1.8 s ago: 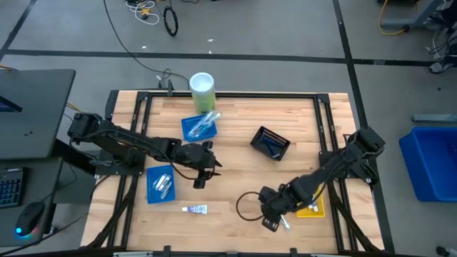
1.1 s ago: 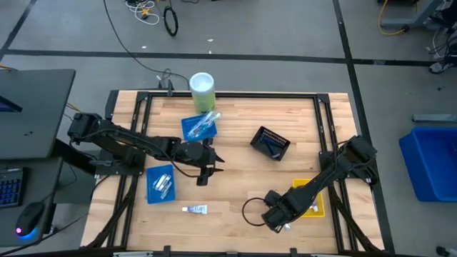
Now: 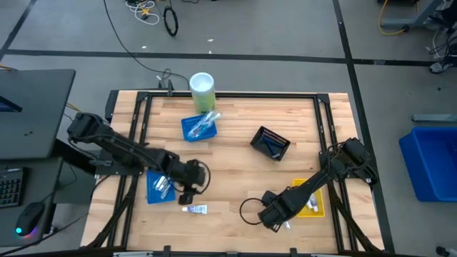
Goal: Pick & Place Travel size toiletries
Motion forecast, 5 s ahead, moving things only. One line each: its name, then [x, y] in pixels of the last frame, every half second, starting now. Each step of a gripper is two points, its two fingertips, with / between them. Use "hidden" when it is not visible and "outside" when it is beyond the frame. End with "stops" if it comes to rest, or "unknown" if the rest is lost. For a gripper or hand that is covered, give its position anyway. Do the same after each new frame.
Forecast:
small white toothpaste tube: [195, 209] [195, 209] [195, 209] [202, 201] hidden hidden hidden hidden hidden hidden hidden
robot's left gripper: [204, 186]/[203, 193] [191, 201]/[189, 210] [193, 204]/[192, 215] [199, 202]/[199, 205] [218, 188]/[218, 190] [224, 183]/[224, 184] [225, 178]/[225, 180] [225, 177]/[225, 181] [225, 173]/[225, 180] [225, 166]/[227, 173] [225, 165]/[227, 172]
robot's right gripper: [277, 217]/[283, 208] [273, 213]/[279, 202] [267, 207]/[272, 197] [241, 205]/[242, 194] [224, 196]/[224, 182] [225, 187]/[225, 177] [226, 183]/[226, 179] [228, 183]/[228, 180] [258, 189]/[258, 186] [312, 198]/[312, 194] [315, 196]/[317, 192]

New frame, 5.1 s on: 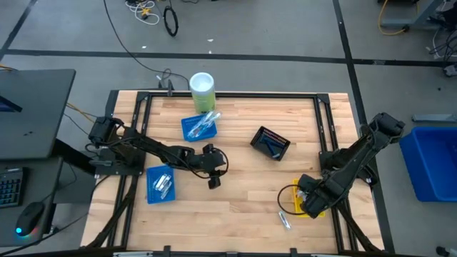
robot's left gripper: [225, 164]/[227, 171] [226, 163]/[227, 169] [226, 163]/[228, 169] [227, 162]/[229, 169] [227, 162]/[229, 169] [227, 162]/[228, 169] [232, 175]/[231, 182] [238, 169]/[237, 177] [238, 164]/[239, 171] [239, 166]/[240, 170] [235, 167]/[236, 169]
robot's right gripper: [313, 198]/[316, 193] [300, 212]/[304, 202] [270, 220]/[270, 208] [280, 221]/[283, 212] [279, 216]/[282, 208] [278, 214]/[278, 212] [240, 179]/[241, 176] [230, 164]/[231, 161] [229, 166]/[231, 163] stops

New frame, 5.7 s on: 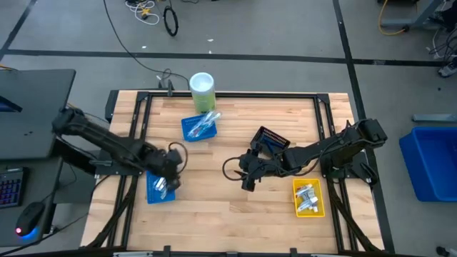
robot's left gripper: [181, 173]/[182, 175] [155, 186]/[157, 188] [151, 183]/[156, 189] [171, 171]/[174, 179] [181, 150]/[181, 157] [178, 140]/[178, 145] [175, 135]/[175, 138] [181, 139]/[181, 141] stops
robot's right gripper: [235, 171]/[238, 159] [236, 170]/[238, 159] [236, 170]/[238, 160] [241, 165]/[242, 156] [259, 152]/[259, 147] [279, 144]/[279, 143] [283, 143]/[283, 143] [285, 146]/[285, 146] stops

